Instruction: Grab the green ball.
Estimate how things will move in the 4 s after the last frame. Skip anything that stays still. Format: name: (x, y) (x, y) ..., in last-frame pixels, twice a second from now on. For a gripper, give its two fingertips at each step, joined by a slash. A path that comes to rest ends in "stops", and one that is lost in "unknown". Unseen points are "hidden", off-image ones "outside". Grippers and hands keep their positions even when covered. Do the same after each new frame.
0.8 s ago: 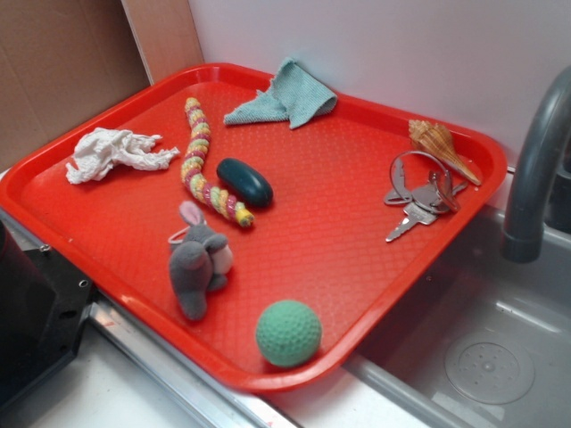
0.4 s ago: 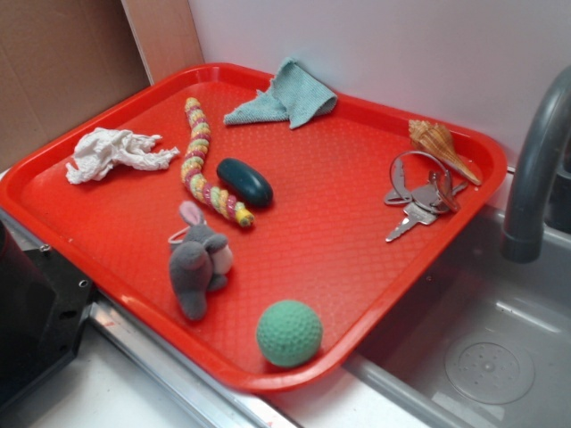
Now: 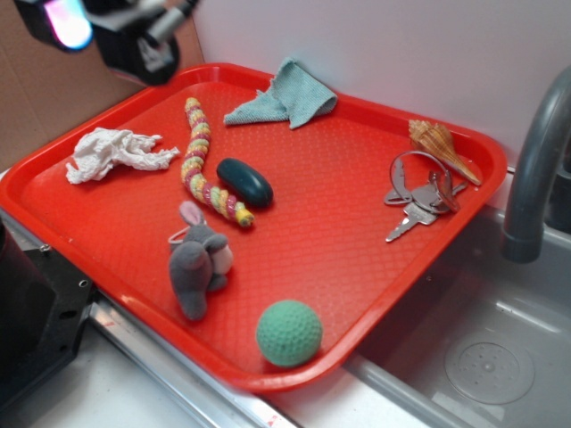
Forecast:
green dimpled ball: (289, 333) (289, 333) (289, 333) (289, 333) (289, 335) (260, 293) (213, 220) (166, 147) (106, 45)
gray plush bunny: (199, 262) (199, 262) (199, 262) (200, 262) (202, 256) (207, 252) (215, 255) (223, 258) (225, 259)
robot's right gripper: (84, 48)/(150, 68) (159, 178)/(248, 150) (160, 218)/(249, 190) (207, 295)/(295, 275) (267, 309)/(356, 302) (269, 332)/(358, 326) (286, 316)/(333, 316) (198, 143)/(221, 144) (89, 8)/(105, 15)

